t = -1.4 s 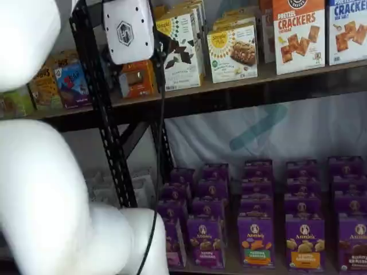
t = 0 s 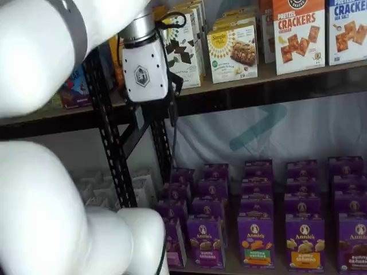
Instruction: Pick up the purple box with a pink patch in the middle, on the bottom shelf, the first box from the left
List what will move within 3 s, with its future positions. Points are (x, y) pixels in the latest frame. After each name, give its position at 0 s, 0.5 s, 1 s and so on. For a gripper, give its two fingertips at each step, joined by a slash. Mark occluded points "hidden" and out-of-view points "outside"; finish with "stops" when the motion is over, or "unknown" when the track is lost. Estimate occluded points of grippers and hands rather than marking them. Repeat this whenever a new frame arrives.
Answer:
gripper: (142, 124)/(173, 122) (152, 157)/(181, 156) (157, 187)/(185, 189) (166, 207)/(192, 208) (170, 222)/(194, 223) (168, 232)/(191, 233) (165, 236)/(186, 237)

